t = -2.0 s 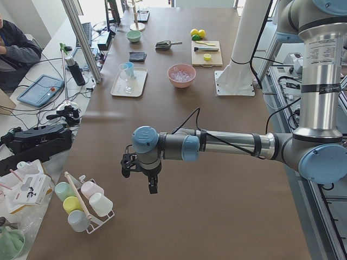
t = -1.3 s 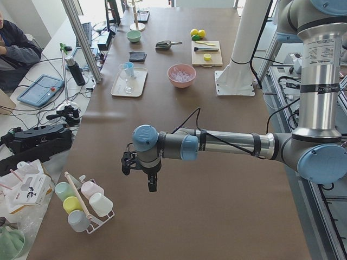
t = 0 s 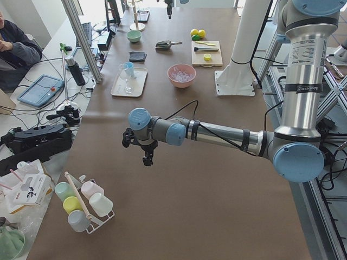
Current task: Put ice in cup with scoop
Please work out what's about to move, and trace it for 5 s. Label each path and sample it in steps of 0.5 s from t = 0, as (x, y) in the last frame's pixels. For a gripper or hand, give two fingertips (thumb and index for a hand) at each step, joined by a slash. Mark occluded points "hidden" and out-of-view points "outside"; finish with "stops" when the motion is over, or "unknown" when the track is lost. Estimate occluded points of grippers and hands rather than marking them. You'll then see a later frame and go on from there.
metal scoop: (165, 45) (165, 45) (165, 45) (165, 45) (165, 45) (165, 42) (165, 35) (167, 34) (171, 36) (175, 39) (178, 44)
robot's left gripper: (151, 163)/(155, 147) (155, 138)/(163, 125) (160, 127)/(170, 116) (166, 113)/(177, 103) (170, 102)/(182, 95) (172, 97)/(185, 93) (176, 93)/(189, 91) (177, 96)/(189, 95) (176, 93)/(189, 92) stops
robot's right gripper: (170, 19)/(171, 15) (171, 31)/(173, 27) (175, 40)/(176, 36) (177, 46)/(177, 41) (177, 47)/(177, 43) (178, 46)/(178, 45) (178, 37)/(178, 35) (177, 33)/(177, 32) (176, 31)/(174, 30) (179, 29)/(177, 28) (180, 27)/(177, 27)

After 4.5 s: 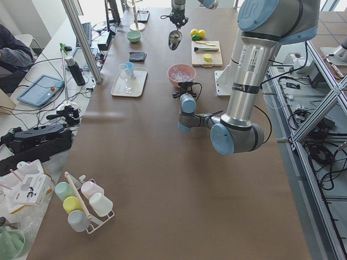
metal scoop: (175, 39) (179, 44) (182, 49) (183, 52) (183, 54) (183, 55) (182, 58) (181, 61) (181, 63) (180, 64) (179, 66)
robot's right gripper: (179, 29)/(177, 28) (180, 27)/(177, 27) (182, 33)/(179, 33) (186, 37)/(183, 37) (186, 37)/(183, 37) (186, 37)/(183, 37) (185, 38)/(182, 38) (185, 42)/(182, 41) (184, 44)/(181, 44) (183, 48)/(181, 48) (183, 51)/(180, 51)

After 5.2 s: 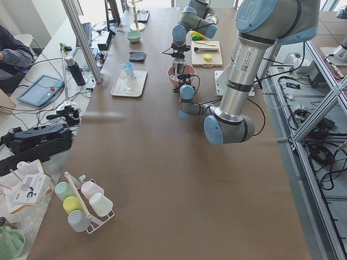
metal scoop: (179, 66) (178, 66) (177, 67) (177, 67) (176, 68) (176, 67) (175, 67) (175, 64) (176, 58) (173, 54) (166, 50)
clear ice cube: hidden hidden hidden hidden (170, 77) (166, 81) (162, 85) (158, 89) (154, 91) stops
clear ice cube: hidden hidden hidden hidden (172, 77) (170, 79) (168, 81) (165, 85) (160, 92) hidden hidden
robot's left gripper: (177, 89)/(189, 88) (177, 90)/(189, 89) (177, 90)/(189, 89) (177, 90)/(189, 89) (177, 91)/(189, 90) (177, 91)/(189, 90) (177, 91)/(189, 90) (173, 92)/(185, 91) (168, 93)/(180, 93) (167, 93)/(179, 93) (160, 96)/(173, 96)
robot's right gripper: (183, 51)/(180, 51) (183, 53)/(180, 53) (183, 55)/(180, 54) (183, 55)/(181, 55) (183, 58)/(180, 57) (183, 58)/(180, 57) (183, 58)/(180, 57) (183, 60)/(180, 59) (185, 56)/(182, 55) (183, 52)/(181, 51) (179, 51)/(177, 49)

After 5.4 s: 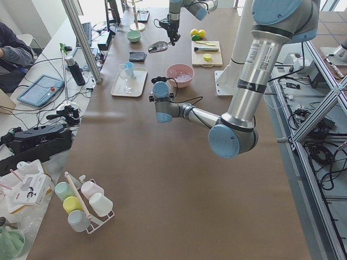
metal scoop: (159, 47) (153, 48) (147, 48) (143, 49) (140, 51) (138, 52) (140, 52) (142, 52) (143, 51) (146, 46) (149, 40)
robot's left gripper: (155, 101)/(168, 99) (147, 110)/(161, 107) (141, 128)/(154, 122) (138, 149)/(151, 139) (144, 160)/(153, 145) (156, 179)/(162, 160) (159, 188)/(164, 168) (160, 191)/(164, 171) stops
robot's right gripper: (173, 46)/(172, 45) (170, 42)/(169, 41) (162, 43)/(161, 41) (155, 44)/(154, 43) (151, 45)/(150, 44) (152, 45)/(151, 43) (154, 42)/(153, 41) (156, 41)/(155, 39) (156, 40)/(155, 39) (157, 39)/(156, 38) (158, 33)/(157, 31)

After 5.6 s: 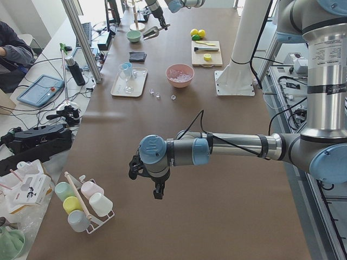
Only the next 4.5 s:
metal scoop: (152, 33) (159, 36) (166, 39) (166, 42) (166, 44) stops
human hand: (2, 48)/(0, 51) (2, 47)/(0, 50) (3, 46)/(0, 48) (3, 46)/(0, 48) (3, 46)/(0, 48) (3, 45)/(0, 47) (3, 43)/(0, 45) (3, 40)/(0, 42) stops
robot's right gripper: (167, 30)/(166, 28) (174, 32)/(174, 30) (179, 37)/(179, 36) (180, 42)/(179, 41) (178, 45)/(178, 42) (173, 38)/(173, 32) (164, 16)/(165, 10) outside outside outside

